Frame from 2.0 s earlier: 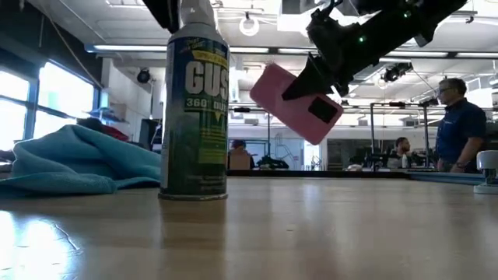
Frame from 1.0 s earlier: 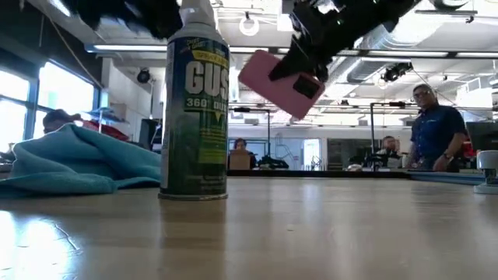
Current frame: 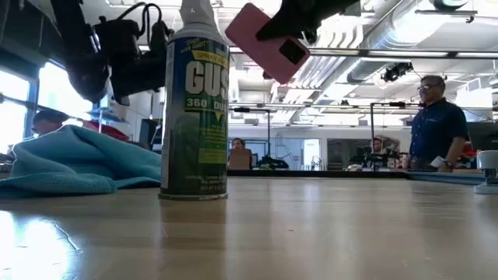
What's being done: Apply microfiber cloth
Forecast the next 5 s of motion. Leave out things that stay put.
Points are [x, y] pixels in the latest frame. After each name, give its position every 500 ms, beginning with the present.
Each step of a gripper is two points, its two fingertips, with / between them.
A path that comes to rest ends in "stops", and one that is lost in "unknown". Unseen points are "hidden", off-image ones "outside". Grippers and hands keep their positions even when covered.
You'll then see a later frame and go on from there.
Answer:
smartphone in pink case: [267, 44] [262, 35] [257, 26] [251, 18] [245, 18] [239, 18] [237, 20] [238, 30] [239, 62] [242, 80] [241, 85]
left gripper: [212, 59]/[207, 44] [218, 44]/[213, 30] [224, 29]/[218, 16] [230, 13]/[224, 2] [226, 14]/[218, 2] [223, 14]/[213, 2] [222, 15]/[214, 2] [233, 5]/[226, 2] [246, 30]/[240, 30] [253, 43]/[247, 43] [254, 48]/[249, 48]
right gripper: [255, 37]/[260, 36] [251, 27]/[256, 26] [247, 17]/[252, 17] [244, 7]/[247, 8] [237, 6]/[241, 7] [231, 5]/[235, 6] [231, 8]/[235, 9] [239, 11]/[244, 13] [242, 8]/[247, 16] [221, 5]/[225, 12] [206, 6]/[211, 13]

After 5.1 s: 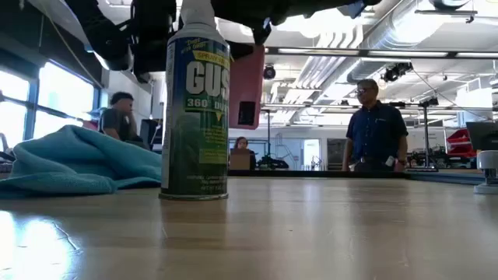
smartphone in pink case: [240, 86] [240, 86] [236, 87] [240, 91] [251, 90] [251, 79] [249, 73] [249, 74] [249, 74] [242, 59] [234, 36]
left gripper: [254, 49]/[249, 49] [255, 49]/[250, 49] [252, 52]/[246, 52] [256, 57]/[251, 57] [266, 56]/[261, 56] [263, 44]/[257, 45] [260, 39]/[255, 40] [260, 40]/[255, 41] [261, 40]/[255, 41] [252, 27]/[246, 28] [239, 12]/[233, 12]

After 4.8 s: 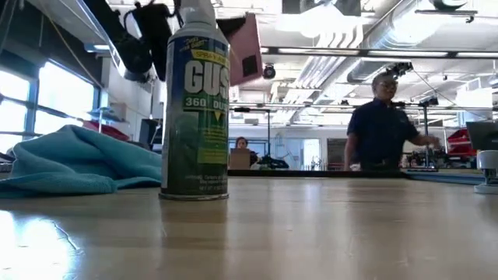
smartphone in pink case: [237, 51] [228, 13] [240, 22] [252, 17] [258, 28] [261, 31] [263, 33] [273, 26] [293, 41] [307, 58] [320, 76]
left gripper: [247, 19]/[241, 20] [226, 2]/[221, 1] [246, 8]/[241, 6] [263, 16]/[259, 10] [272, 33]/[270, 22] [273, 36]/[268, 20] [275, 40]/[266, 18] [250, 10]/[240, 4] [240, 23]/[232, 16] [231, 23]/[215, 17] [222, 23]/[198, 19]
right gripper: outside [282, 2]/[279, 0] [295, 40]/[285, 17] [287, 51]/[282, 27] [281, 45]/[279, 21] [270, 40]/[266, 22] [258, 35]/[254, 23] [261, 16]/[259, 9] [275, 16]/[273, 12] [286, 29]/[283, 26] [296, 43]/[292, 41]

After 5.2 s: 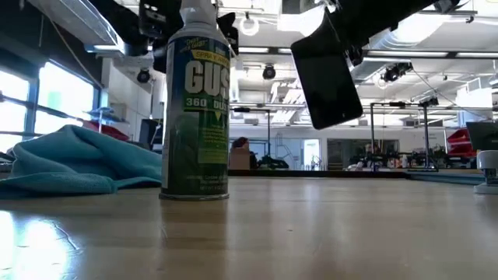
smartphone in pink case: [325, 82] [321, 93] [317, 93] [317, 93] [317, 93] [304, 92] [286, 90] [261, 80] [250, 77] [260, 82] [272, 71]
left gripper: [218, 23]/[191, 19] [212, 15]/[185, 13] [213, 9]/[181, 9] [212, 8]/[183, 7] [210, 9]/[182, 8] [210, 9]/[180, 8] [209, 9]/[179, 8] [209, 8]/[178, 7] stops
right gripper: [300, 48]/[296, 47] [294, 59]/[290, 58] [291, 59]/[287, 58] [291, 59]/[287, 58] [291, 59]/[287, 58] [281, 58]/[277, 58] [268, 58]/[265, 58] [247, 53]/[243, 53] [236, 51]/[232, 51] [244, 55]/[240, 55] [256, 44]/[252, 42]

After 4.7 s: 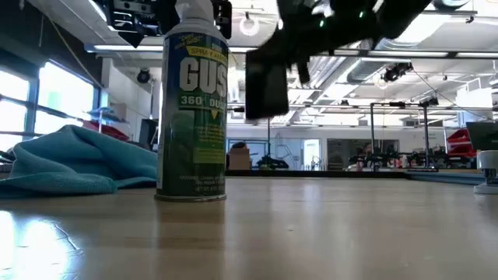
smartphone in pink case: [266, 84] [275, 62] [282, 39] [285, 17] [294, 6] [321, 3] [339, 5] [344, 7] [356, 3] [352, 4] [351, 5]
green air duster can: [193, 100] [194, 100] [195, 100] [195, 100] [195, 100] [195, 100] [195, 100] [196, 100] [207, 104] [233, 119] [236, 125]
left gripper: [209, 8]/[178, 7] [213, 3]/[178, 3] [216, 0]/[177, 0] outside outside outside outside [154, 64]/[146, 39] [201, 126]/[202, 121] [247, 124]/[237, 124] [244, 135]/[234, 135]
right gripper: [251, 58]/[247, 57] [259, 34]/[255, 33] [265, 20]/[261, 19] outside outside outside outside outside outside outside outside

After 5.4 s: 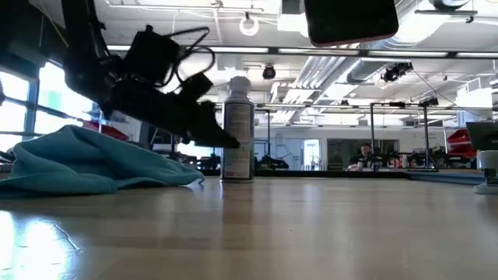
smartphone in pink case: [350, 5] [305, 19] [279, 29] [268, 25] [261, 18] [261, 22] [261, 23] [261, 23] [246, 6] [248, 8] [250, 10]
left gripper: [240, 145]/[231, 143] [194, 62]/[187, 59] [174, 12]/[168, 10] [206, 1]/[203, 0] [251, 0]/[249, 0] [253, 2]/[251, 0] [254, 2]/[252, 0] [254, 2]/[252, 0] outside outside outside

